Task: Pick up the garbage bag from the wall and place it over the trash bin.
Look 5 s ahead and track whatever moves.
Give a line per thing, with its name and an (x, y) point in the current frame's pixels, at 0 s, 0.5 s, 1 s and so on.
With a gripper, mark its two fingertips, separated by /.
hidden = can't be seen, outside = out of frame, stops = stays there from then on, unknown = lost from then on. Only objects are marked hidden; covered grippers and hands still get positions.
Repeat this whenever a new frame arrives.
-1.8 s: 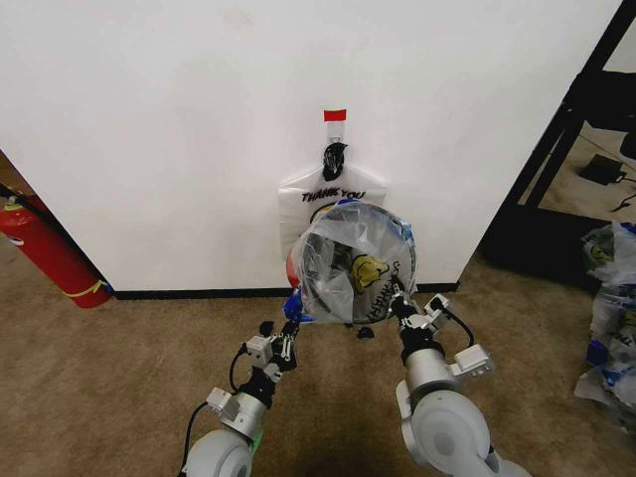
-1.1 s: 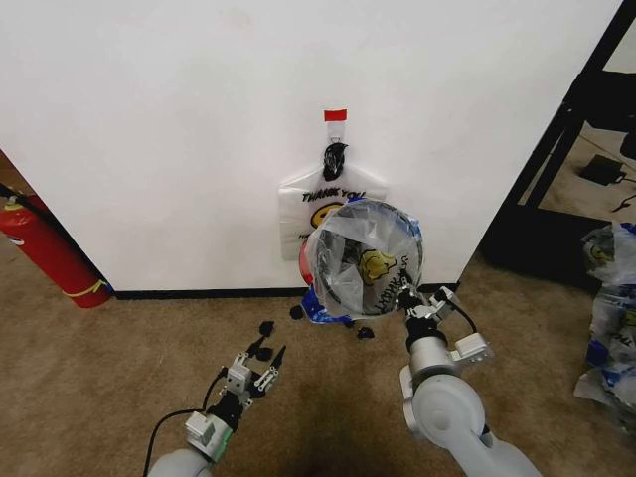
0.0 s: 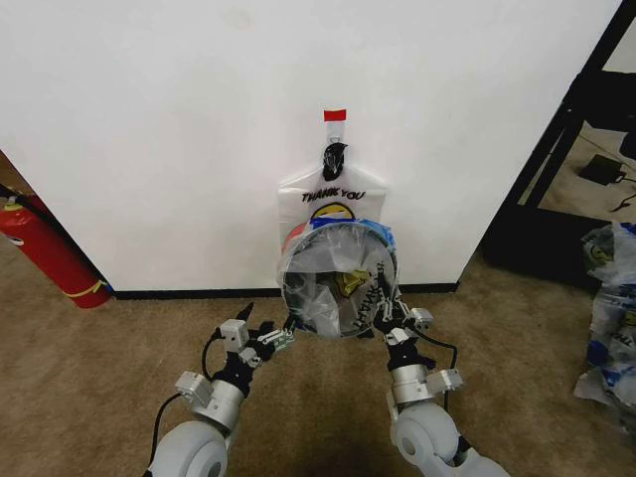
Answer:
translucent smiley garbage bag with blue edge: (338, 277) (345, 276) (329, 290) (307, 308) (300, 311) (299, 313) (295, 312) (289, 313) stops
red trash bin: (339, 278) (345, 277) (329, 290) (306, 305) (299, 306) (298, 308) (294, 310) (286, 311) stops
robot's left gripper: (259, 304)/(295, 307) (253, 327)/(290, 335) (248, 310)/(284, 300) (240, 326)/(275, 316) (245, 325)/(264, 320) (255, 323)/(255, 323) (251, 323)/(251, 323) (243, 323)/(243, 323) stops
robot's right gripper: (381, 277)/(381, 277) (390, 272)/(390, 272) (375, 287)/(375, 287) (356, 296)/(356, 296) (349, 298)/(349, 298) (347, 300)/(347, 300) (350, 299)/(344, 300) (366, 303)/(342, 306) (365, 305)/(338, 314) (356, 311)/(347, 317) (348, 327)/(348, 327)

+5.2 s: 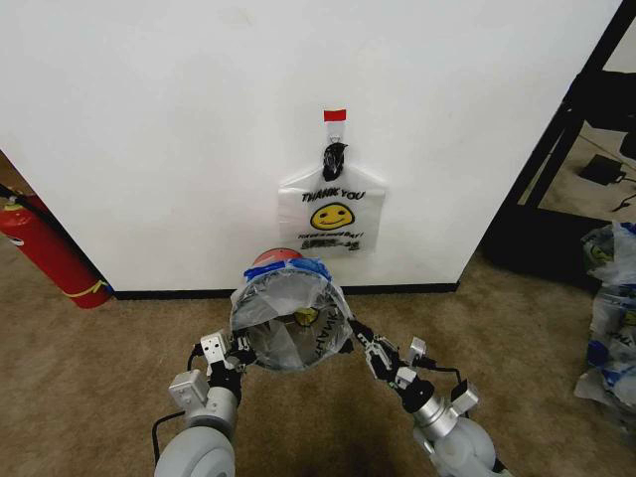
translucent smiley garbage bag with blue edge: (289, 314) (298, 315) (305, 322) (301, 346) (314, 368) (320, 371) (324, 367) (327, 366) stops
red trash bin: (285, 311) (291, 312) (304, 321) (301, 343) (317, 368) (323, 372) (325, 369) (328, 367) stops
robot's left gripper: (244, 324)/(245, 324) (249, 323)/(249, 323) (260, 324)/(261, 324) (251, 339)/(251, 339) (277, 340)/(277, 341) (281, 337)/(281, 337) (283, 332)/(283, 332) (285, 332)/(286, 332) stops
robot's right gripper: (352, 322)/(352, 322) (371, 305)/(371, 305) (375, 306)/(375, 306) (388, 326)/(384, 336) (387, 323)/(381, 345) (388, 336)/(386, 356) (389, 336)/(390, 344) (388, 341)/(388, 341) (386, 331)/(386, 331) (389, 329)/(389, 329) (388, 337)/(388, 344)

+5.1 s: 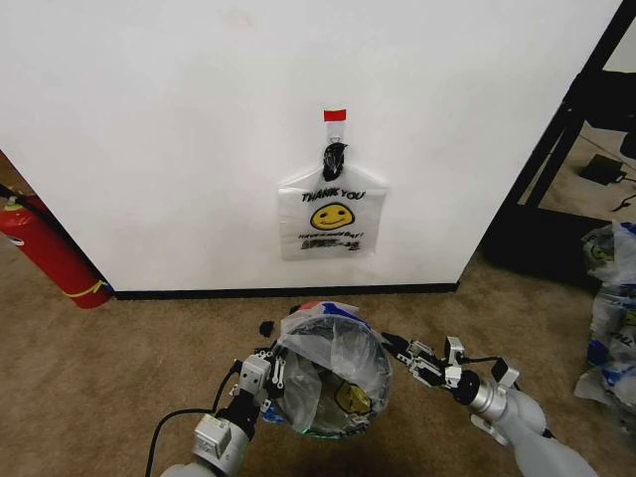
translucent smiley garbage bag with blue edge: (331, 369) (331, 369) (333, 369) (337, 370) (341, 371) (333, 357) (311, 340) (302, 336) (306, 336) (309, 337) (311, 338)
red trash bin: (332, 371) (332, 371) (334, 371) (338, 372) (343, 373) (334, 359) (313, 343) (304, 339) (308, 340) (311, 340) (313, 340)
robot's left gripper: (287, 335)/(288, 335) (288, 335)/(288, 335) (289, 334)/(289, 334) (293, 334)/(293, 334) (296, 337)/(296, 337) (292, 327)/(292, 327) (266, 312)/(266, 312) (259, 313)/(259, 313) (263, 311)/(263, 311) stops
robot's right gripper: (387, 336)/(388, 345) (388, 335)/(391, 352) (387, 336)/(388, 343) (385, 338)/(385, 338) (385, 323)/(385, 323) (384, 330)/(384, 330) (387, 324)/(384, 336) (367, 309)/(341, 327) (363, 327)/(348, 334) (364, 337)/(347, 343) (362, 326)/(349, 332)

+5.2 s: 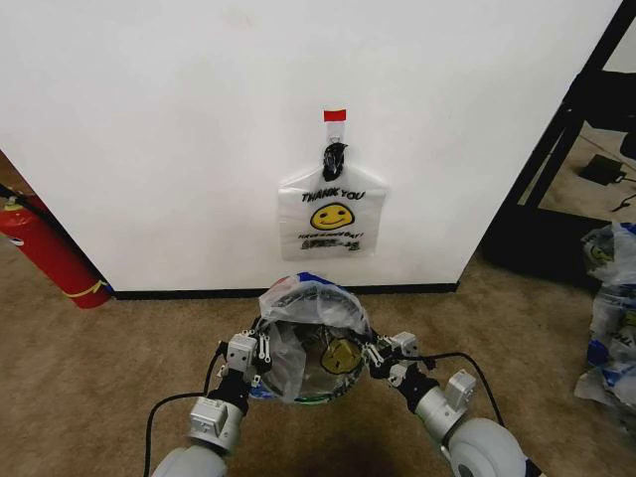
translucent smiley garbage bag with blue edge: (312, 338) (314, 327) (321, 320) (318, 313) (311, 323) (300, 326) (294, 326) (283, 330) (280, 330) (282, 327) (276, 327)
red trash bin: (314, 340) (315, 328) (315, 317) (319, 317) (314, 326) (304, 325) (298, 325) (288, 329) (285, 328) (287, 325) (281, 327)
robot's left gripper: (267, 311)/(267, 311) (271, 310)/(271, 310) (283, 311)/(301, 320) (269, 321)/(310, 342) (289, 332)/(330, 357) (299, 337)/(332, 346) (291, 326)/(303, 325) (295, 321)/(295, 321) (297, 325)/(297, 325) (295, 332)/(296, 332) (296, 324)/(296, 324)
robot's right gripper: (358, 325)/(351, 328) (357, 309)/(357, 309) (363, 304)/(363, 304) (365, 301)/(365, 301) (353, 308)/(352, 309) (345, 309)/(344, 309) (340, 309)/(340, 309) (327, 317)/(326, 318) (325, 314)/(325, 315) stops

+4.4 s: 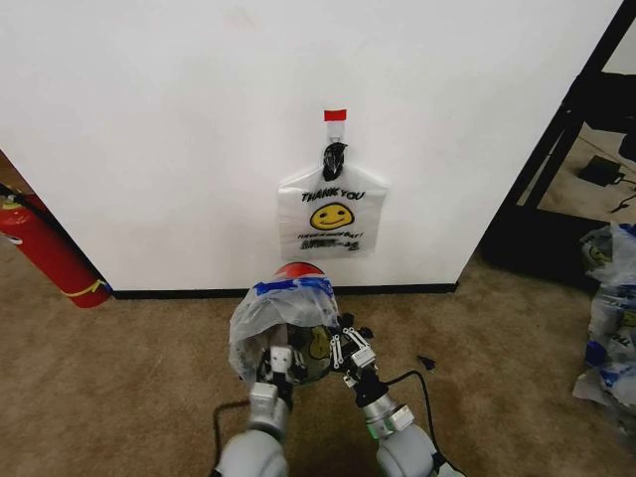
translucent smiley garbage bag with blue edge: (283, 327) (277, 327) (265, 332) (255, 338) (259, 339) (257, 338) (251, 341) (251, 341) (249, 342) stops
red trash bin: (288, 325) (282, 326) (269, 331) (260, 336) (266, 336) (263, 336) (257, 338) (255, 337) (256, 336) (256, 344) (256, 343)
robot's left gripper: (297, 337)/(298, 337) (301, 323)/(301, 324) (282, 319)/(282, 319) (281, 314)/(281, 314) (266, 304)/(266, 304) (287, 318)/(287, 318) (275, 301)/(275, 301) (296, 324)/(297, 324) (304, 318)/(304, 318) (286, 316)/(287, 316) (290, 325)/(290, 325)
robot's right gripper: (327, 311)/(327, 311) (327, 310)/(326, 310) (310, 319)/(310, 319) (299, 324)/(298, 324) (303, 327)/(303, 327) (300, 320)/(300, 320) (293, 328)/(293, 329) (293, 322)/(292, 323) (286, 328)/(285, 329) stops

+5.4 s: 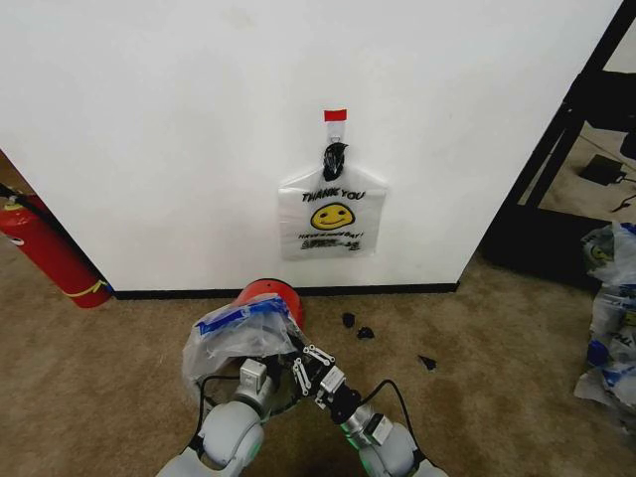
translucent smiley garbage bag with blue edge: (243, 351) (245, 354) (251, 342) (257, 338) (288, 334) (325, 312) (326, 306) (327, 302) (327, 298) stops
red trash bin: (249, 348) (249, 352) (254, 344) (260, 342) (290, 334) (326, 312) (328, 305) (330, 299) (330, 296) stops
robot's left gripper: (300, 320)/(300, 320) (292, 308)/(292, 308) (303, 322)/(303, 322) (299, 319)/(299, 319) (291, 321)/(291, 321) (271, 318)/(286, 323) (250, 328)/(284, 339) (248, 328)/(284, 340) (249, 326)/(281, 334) (259, 326)/(272, 329) (273, 328)/(274, 328)
robot's right gripper: (282, 336)/(282, 336) (286, 333)/(285, 334) (299, 313)/(298, 313) (299, 315)/(298, 316) (325, 302)/(325, 302) (362, 294)/(362, 294) (378, 294)/(378, 294) (377, 290)/(376, 290) (380, 286)/(379, 286) (382, 285)/(382, 285) (377, 286)/(376, 285)

